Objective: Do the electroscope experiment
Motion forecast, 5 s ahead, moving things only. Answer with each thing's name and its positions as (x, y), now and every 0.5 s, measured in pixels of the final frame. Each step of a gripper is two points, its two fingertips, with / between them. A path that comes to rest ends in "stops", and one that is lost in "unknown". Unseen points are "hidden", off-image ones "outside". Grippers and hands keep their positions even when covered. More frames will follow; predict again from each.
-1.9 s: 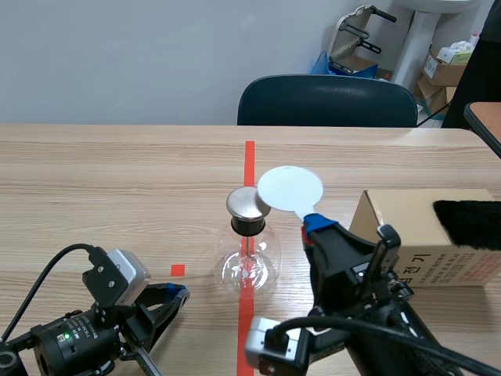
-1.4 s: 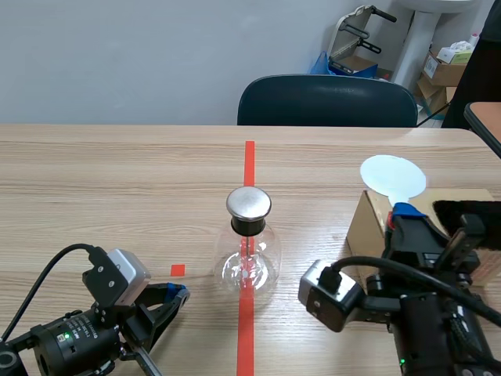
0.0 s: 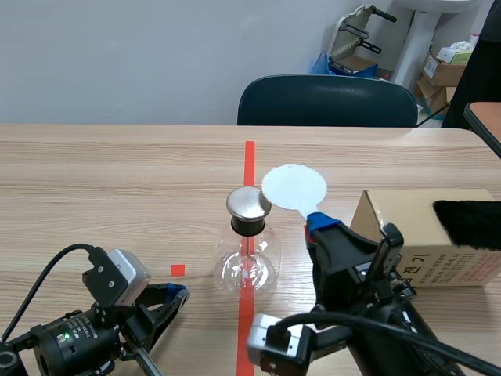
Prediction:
white paddle with red-tipped handle: (300, 200) (259, 215) (259, 215) (280, 206) (342, 196) (395, 190) (394, 190) (391, 189) (388, 188) (396, 193) (422, 206)
robot's right gripper: (314, 229)/(314, 228) (279, 244)/(279, 243) (279, 244)/(279, 243) (282, 243)/(282, 242) (372, 217)/(372, 216) (398, 217)/(398, 216) (396, 217)/(396, 216) (396, 217)/(396, 216) (395, 217)/(395, 216) (391, 211)/(391, 210) (432, 225)/(433, 224)

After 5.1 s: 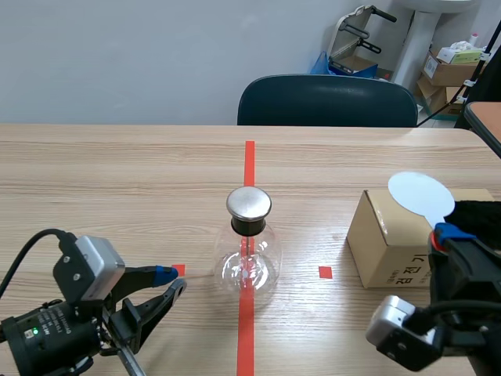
white paddle with red-tipped handle: (427, 208) (422, 218) (418, 228) (415, 234) stops
robot's left gripper: (179, 276)/(184, 282) (170, 270)/(189, 308) (160, 262)/(182, 307) (154, 258)/(175, 303) (155, 258)/(176, 303) (155, 262)/(176, 306) (155, 262)/(176, 306) (155, 262)/(176, 306) (155, 262)/(176, 306) (155, 262)/(176, 307) (154, 262)/(178, 314)
robot's right gripper: (440, 240)/(441, 239) (438, 251)/(439, 250) (429, 256)/(429, 255) (425, 257)/(426, 256) (419, 266)/(433, 246) (409, 280)/(446, 228) stops

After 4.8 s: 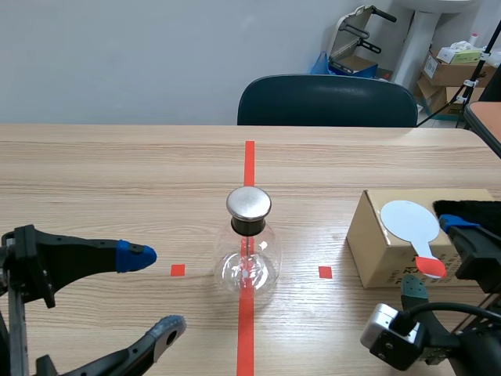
robot's left gripper: (154, 261)/(178, 312) (154, 262)/(178, 314) (154, 262)/(178, 314) (154, 263)/(178, 315) (154, 264)/(178, 316) (158, 237)/(188, 275) (81, 167)/(120, 186) (34, 153)/(79, 172) (26, 146)/(73, 165) stops
robot's right gripper: (409, 280)/(446, 228) (409, 280)/(446, 228) (409, 280)/(446, 228) (409, 280)/(446, 228) (416, 299)/(457, 246) (444, 300)/outside (392, 273)/(459, 182) (350, 264)/(405, 174) (341, 259)/(390, 174) (354, 242)/(405, 159) (381, 255)/(431, 172)

